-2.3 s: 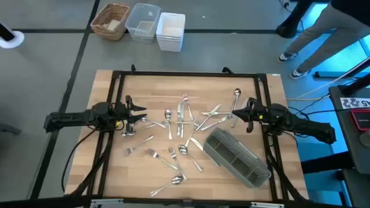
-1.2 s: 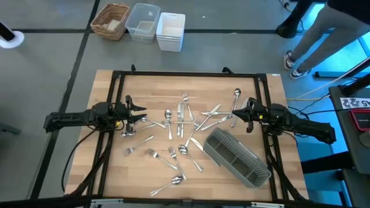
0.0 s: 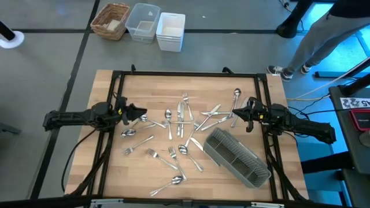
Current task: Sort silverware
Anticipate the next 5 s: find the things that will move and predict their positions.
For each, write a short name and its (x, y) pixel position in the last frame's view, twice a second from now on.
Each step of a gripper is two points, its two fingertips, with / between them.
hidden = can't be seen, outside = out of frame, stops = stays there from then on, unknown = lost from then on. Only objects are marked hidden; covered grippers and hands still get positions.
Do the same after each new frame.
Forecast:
silver fork: (162, 159) (162, 159) (162, 159) (162, 159) (162, 159) (162, 159) (164, 159) (163, 157) hidden hidden (196, 127)
robot's left gripper: (148, 111)/(147, 113) (154, 117)/(153, 121) (170, 151)/(169, 156) (164, 156)/(164, 161) (163, 158)/(162, 162) (163, 156)/(162, 160) (164, 158)/(164, 158) (162, 157)/(162, 157) (151, 141)/(151, 141) (190, 128)/(190, 129) (204, 123)/(204, 123)
robot's right gripper: (233, 111)/(233, 110) (233, 110)/(233, 110) (233, 109)/(233, 109) (233, 109)/(233, 109) (233, 109)/(233, 109) (234, 108)/(234, 108) (239, 105)/(239, 104) (240, 104)/(240, 104) (239, 105)/(239, 105) (240, 102)/(240, 102) (240, 102)/(240, 102)

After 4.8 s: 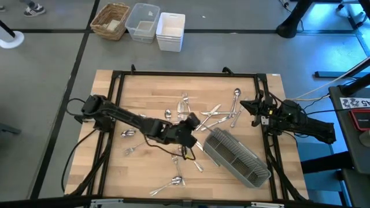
silver fork: (191, 127) (202, 129) (206, 132) stops
robot's left gripper: (200, 121)/(200, 121) (205, 126)/(205, 126) (206, 129)/(205, 129) (209, 131)/(207, 131) (209, 135)/(207, 136) (204, 138)/(204, 142) (192, 153)/(193, 157) (174, 135)/(175, 140) (160, 103)/(161, 107) (156, 86)/(158, 89) (156, 77)/(158, 79)
robot's right gripper: (240, 102)/(240, 101) (240, 102)/(240, 102) (239, 103)/(239, 102) (239, 103)/(239, 103) (239, 103)/(239, 103) (239, 103)/(239, 103) (245, 100)/(245, 100) (239, 89)/(239, 89) (235, 78)/(241, 75) (238, 82)/(243, 82) (234, 90)/(240, 89)

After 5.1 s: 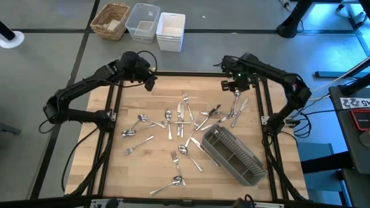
silver spoon: (235, 101) (235, 101) (235, 101) (235, 101) (235, 101) (236, 101) (236, 98) (229, 84) (216, 65) (216, 69) (223, 92)
robot's left gripper: (155, 75)/(157, 78) (149, 67)/(152, 70) stops
robot's right gripper: (235, 93)/(241, 92) (233, 101)/(239, 101) (235, 98)/(240, 98) (234, 97)/(240, 98) (235, 96)/(240, 97) (237, 99)/(239, 99) (236, 95)/(237, 95) (230, 83)/(230, 83) (216, 57)/(216, 57) (209, 64)/(209, 64) (228, 88)/(228, 87)

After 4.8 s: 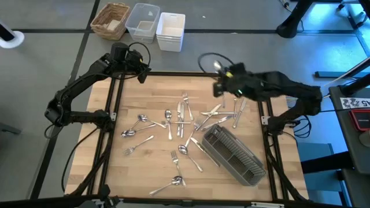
silver spoon: (220, 81) (228, 108) (227, 130) (223, 135) (218, 141) (214, 145) stops
robot's left gripper: (149, 67)/(151, 69) (149, 67)/(151, 69) (149, 67)/(151, 69) (149, 67)/(151, 70) (149, 67)/(151, 70) (160, 78)/(161, 81) (153, 108)/(154, 111) (138, 125)/(139, 128) (135, 139)/(137, 142) (134, 143)/(136, 146) (135, 145)/(136, 148)
robot's right gripper: (221, 78)/(221, 78) (226, 107)/(226, 107) (224, 129)/(225, 129) (223, 136)/(224, 135) (223, 139)/(224, 137) (226, 136)/(228, 133) (233, 118)/(235, 115) (233, 112)/(235, 109) stops

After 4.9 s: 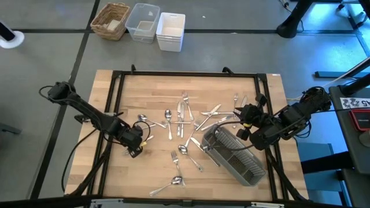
silver fork: (138, 145) (138, 145) (139, 139) (150, 118) (185, 109) (198, 113) (206, 117) (211, 125) (214, 126) (216, 120) (215, 123)
robot's left gripper: (135, 145)/(137, 148) (134, 144)/(136, 146) (134, 142)/(134, 143) (150, 108)/(150, 109) (189, 101)/(189, 101) (202, 112)/(202, 112) (208, 115)/(208, 115) (212, 121)/(212, 121) (216, 124)/(216, 124) (217, 120)/(217, 120) (215, 120)/(214, 119)

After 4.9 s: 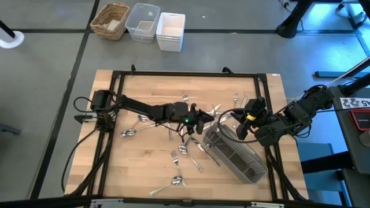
silver fork: (214, 120) (216, 135) stops
small silver fork: (235, 105) (235, 105) (235, 105) (235, 105) (235, 105) (235, 105) (235, 105) (236, 105) (236, 105) (235, 101) (231, 81)
robot's left gripper: (215, 120)/(214, 119) (217, 121)/(216, 119) (203, 76)/(204, 79) (175, 87)/(176, 90) (165, 86)/(166, 89) (157, 74)/(158, 76) (151, 68)/(153, 70) stops
robot's right gripper: (231, 113)/(233, 111) (231, 113)/(233, 111) (232, 102)/(235, 101) (247, 93)/(250, 93) (240, 94)/(243, 94) (236, 99)/(238, 100) (235, 102)/(237, 103) (236, 104)/(238, 105) (236, 105)/(236, 105) (234, 100)/(234, 100) (231, 79)/(231, 79)

